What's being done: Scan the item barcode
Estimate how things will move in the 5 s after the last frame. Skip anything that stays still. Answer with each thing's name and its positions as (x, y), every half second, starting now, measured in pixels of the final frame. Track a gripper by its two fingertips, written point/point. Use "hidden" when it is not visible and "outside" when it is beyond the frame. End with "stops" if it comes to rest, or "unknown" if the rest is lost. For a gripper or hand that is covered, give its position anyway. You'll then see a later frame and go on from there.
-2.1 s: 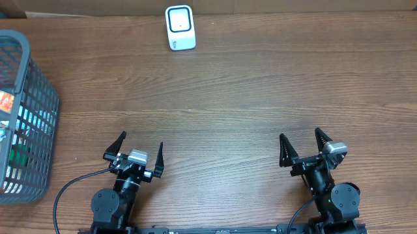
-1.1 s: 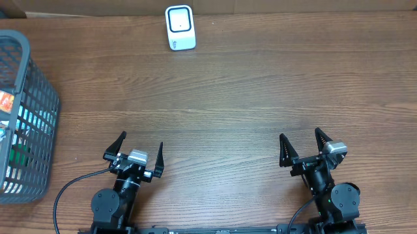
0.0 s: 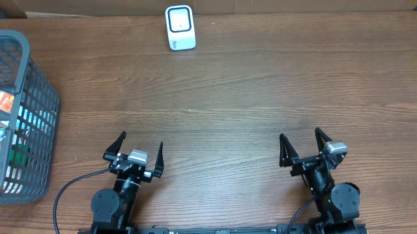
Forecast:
robot's left gripper: (126, 133)/(160, 143) (126, 133)/(160, 143) (126, 133)/(160, 143) (126, 133)/(160, 143) (124, 133)/(159, 142) (122, 131)/(158, 140) (122, 131)/(158, 140) (121, 130)/(157, 139) (118, 130)/(156, 138) (118, 123)/(155, 132) (118, 113)/(156, 122)

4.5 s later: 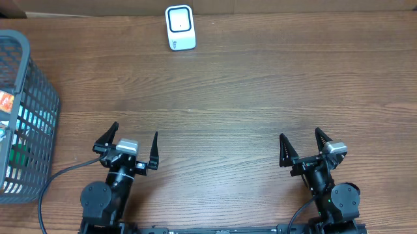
robot's left gripper: (118, 123)/(155, 132) (118, 113)/(156, 122) (121, 101)/(158, 112) (135, 99)/(168, 110) (143, 92)/(174, 98) (63, 62)/(103, 47) outside outside (4, 162)/(21, 130) (8, 168)/(25, 136) (12, 173)/(30, 142)

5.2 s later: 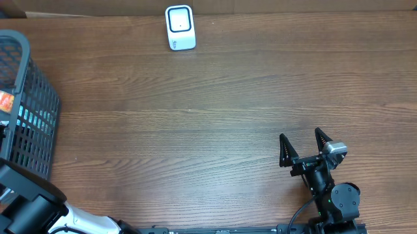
green-lidded jar: (19, 157) hidden hidden hidden (17, 114) (58, 63) (116, 43) (166, 83) (179, 108) (179, 115) (178, 118)
robot's left gripper: (13, 172)/(29, 143) (15, 172)/(31, 144) (20, 168)/(31, 149) (16, 164)/(26, 145) outside (5, 53)/(26, 34) (105, 51)/(130, 44) (157, 84)/(178, 83) (169, 106)/(188, 105) (169, 117)/(188, 115) (169, 119)/(187, 118)

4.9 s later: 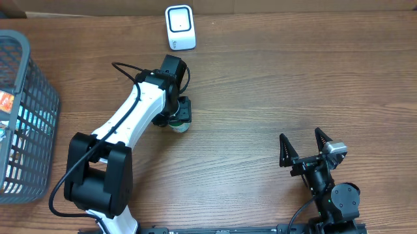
robot's left gripper: (168, 120)/(186, 118) (167, 120)/(189, 118) (163, 121)/(193, 118) (152, 82)/(187, 78) (50, 55)/(89, 35) outside outside outside/(3, 127) outside/(2, 128) outside/(0, 125) (1, 130)/(5, 127)

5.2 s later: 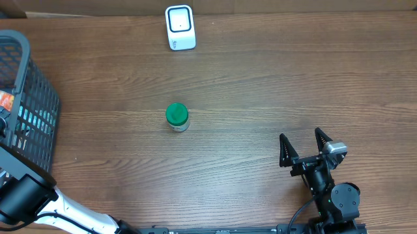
small teal tissue pack: hidden hidden (46, 42) (202, 71) (224, 111) (224, 115) (224, 119) stops
robot's left gripper: (3, 130)/(4, 129) outside (56, 47)/(58, 46) (200, 75)/(201, 75) (219, 112)/(229, 112) (222, 93)/(243, 93) (181, 52)/(204, 50) (54, 41)/(79, 28) outside outside/(5, 106) (17, 123)/(29, 103)

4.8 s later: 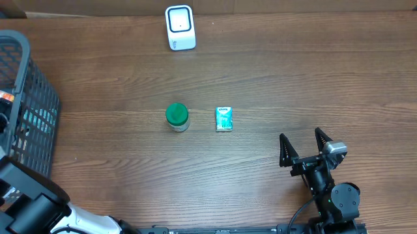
large light-teal wipes packet: (31, 121) (33, 120) (35, 120) (36, 120) (35, 120) (35, 120) (35, 120) (35, 120) (35, 120) hidden (48, 68)
robot's left gripper: (9, 131)/(19, 110) (26, 119)/(38, 99) (30, 126)/(41, 105) (28, 122)/(37, 102) (41, 122)/(47, 104) (39, 123)/(45, 103) (41, 130)/(47, 110) (33, 136)/(39, 116) (35, 123)/(35, 123) (3, 106)/(3, 106) outside

